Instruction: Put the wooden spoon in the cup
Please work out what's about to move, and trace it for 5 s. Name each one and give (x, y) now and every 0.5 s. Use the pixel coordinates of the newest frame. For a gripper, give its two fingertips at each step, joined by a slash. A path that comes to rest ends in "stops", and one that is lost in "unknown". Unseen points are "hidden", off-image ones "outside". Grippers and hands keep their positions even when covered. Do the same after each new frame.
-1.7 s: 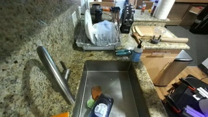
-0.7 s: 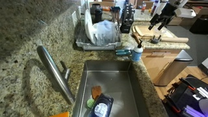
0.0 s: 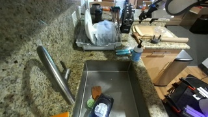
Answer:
dark wooden spoon: (137, 39) (137, 39) (137, 39) (137, 39) (137, 39) (137, 39) (137, 39) (137, 39) (137, 39) (139, 37) (145, 28)
gripper: (149, 22)/(140, 23) (147, 22)/(138, 22) (149, 27)/(140, 26) (146, 29)/(137, 29) (146, 31)/(138, 32) (145, 35)/(136, 36) (143, 38)/(135, 39) (141, 39)/(135, 39) (139, 39)/(136, 39) (140, 37)/(139, 37) (145, 27)/(143, 27)

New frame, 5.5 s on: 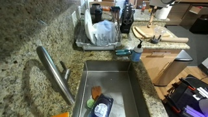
dark wooden spoon: (152, 16) (156, 9) (159, 4) (159, 4) hidden hidden hidden (165, 14) (166, 14) (166, 14) (164, 17)
gripper: (155, 11)/(153, 11) outside outside outside outside outside (166, 5)/(164, 5) (165, 6)/(163, 6) (169, 4)/(167, 4) (165, 10)/(162, 10) (164, 11)/(162, 11)

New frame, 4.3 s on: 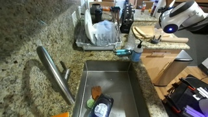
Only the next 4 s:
dark wooden spoon: (167, 14) (165, 16) (163, 18) (161, 20) (160, 22) (158, 23) (158, 24) (158, 25) (158, 26)
gripper: (167, 8)/(164, 7) (164, 11)/(162, 11) (163, 16)/(160, 16) (161, 19)/(159, 19) (160, 20)/(157, 20) (161, 20)/(156, 19) (163, 20)/(153, 19) (157, 14)/(147, 15) outside

